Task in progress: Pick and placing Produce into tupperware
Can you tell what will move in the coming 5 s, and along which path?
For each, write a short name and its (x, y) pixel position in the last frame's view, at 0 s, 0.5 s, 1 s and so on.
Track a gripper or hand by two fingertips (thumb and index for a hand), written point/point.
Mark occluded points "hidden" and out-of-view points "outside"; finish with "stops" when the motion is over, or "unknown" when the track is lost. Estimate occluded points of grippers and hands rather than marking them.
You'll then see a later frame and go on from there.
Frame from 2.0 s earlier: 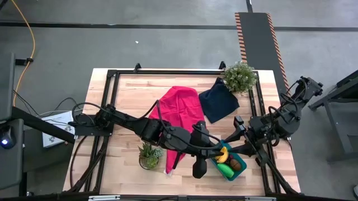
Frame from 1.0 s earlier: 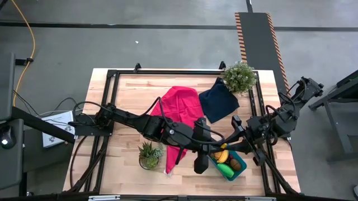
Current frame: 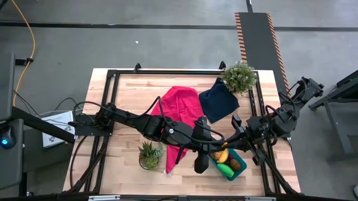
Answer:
robot's left gripper: (225, 147)/(225, 148) (222, 145)/(222, 151) (210, 145)/(213, 156) (207, 143)/(209, 152) (171, 121)/(172, 129) (139, 115)/(141, 122) (125, 101)/(126, 108) (123, 107)/(122, 112) (122, 108)/(119, 112) (123, 109)/(120, 113) (124, 111)/(122, 115)
robot's right gripper: (223, 145)/(223, 145) (223, 145)/(223, 145) (223, 145)/(223, 145) (223, 151)/(223, 151) (220, 153)/(220, 153) (215, 154)/(215, 154) (211, 156)/(211, 156) (218, 152)/(218, 152) (224, 155)/(224, 155) (222, 157)/(222, 157) (222, 158)/(222, 158)

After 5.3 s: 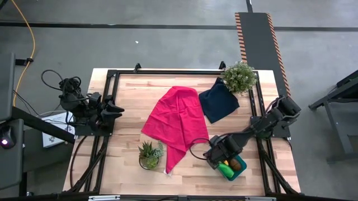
robot's right gripper: (221, 157)/(221, 157) (220, 157)/(222, 155) (217, 156)/(220, 154) (215, 139)/(215, 136) (252, 150)/(246, 143) (219, 118)/(217, 113) (240, 110)/(237, 106) (235, 113)/(233, 109) (231, 118)/(229, 114) (229, 123)/(227, 119) (230, 125)/(228, 121)

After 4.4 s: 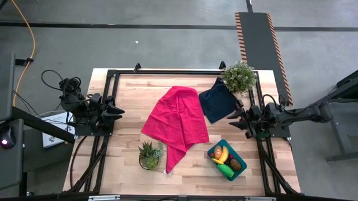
robot's left gripper: (125, 113)/(123, 117) (125, 113)/(123, 117) (125, 113)/(123, 117) (125, 113)/(123, 117) (125, 113)/(123, 117) (125, 113)/(123, 116) (102, 107)/(97, 113) (107, 115)/(104, 121) (125, 120)/(122, 125) (137, 125)/(135, 130) (140, 123)/(137, 128)

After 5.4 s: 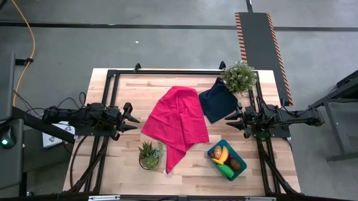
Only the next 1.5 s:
human hand: outside (0, 146)/(3, 137) (0, 142)/(2, 133) (0, 137)/(2, 128)

